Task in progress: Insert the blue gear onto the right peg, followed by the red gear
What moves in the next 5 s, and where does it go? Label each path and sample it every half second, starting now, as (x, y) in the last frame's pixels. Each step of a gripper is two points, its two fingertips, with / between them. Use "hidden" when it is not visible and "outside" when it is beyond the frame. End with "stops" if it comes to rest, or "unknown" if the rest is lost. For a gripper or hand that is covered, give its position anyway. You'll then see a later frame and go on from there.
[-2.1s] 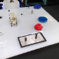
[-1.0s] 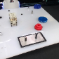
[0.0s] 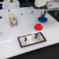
blue gear: (43, 19) (43, 19) (43, 19) (44, 19) (46, 18) (47, 16) (46, 18) (44, 21) (42, 25) (40, 31) (38, 34)
robot gripper: (44, 17)/(56, 15) (40, 21)/(52, 19) (40, 21)/(50, 20) (40, 21)/(49, 20) (41, 19)/(50, 18) (42, 18)/(51, 16) (41, 19)/(51, 18) (39, 23)/(50, 21) (36, 28)/(48, 26) (34, 34)/(46, 32) (32, 36)/(44, 34)

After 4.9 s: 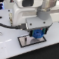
blue gear: (38, 34) (38, 34) (37, 34) (37, 37) (37, 38) stops
robot gripper: (32, 36)/(44, 34) (32, 36)/(44, 34) (32, 37)/(43, 34) (32, 40)/(43, 37) (31, 40)/(44, 37) (31, 36)/(46, 33) (32, 30)/(47, 28) (33, 25)/(47, 23) (32, 27)/(46, 25) (32, 29)/(46, 26) (33, 29)/(44, 27)

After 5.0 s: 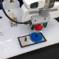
red gear: (38, 27) (39, 27) (41, 26) (43, 24) (43, 26) (42, 31) (39, 33) (39, 32) (39, 32) stops
robot gripper: (33, 29)/(44, 27) (35, 29)/(43, 27) (37, 28)/(45, 26) (39, 27)/(47, 25) (38, 29)/(47, 27) (37, 33)/(46, 31) (35, 35)/(44, 33) (35, 35)/(44, 33) (34, 34)/(43, 32) stops

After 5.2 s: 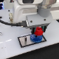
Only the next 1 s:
red gear: (39, 31) (38, 32) (37, 35)
robot gripper: (34, 34)/(43, 32) (34, 35)/(42, 33) (33, 37)/(41, 35)

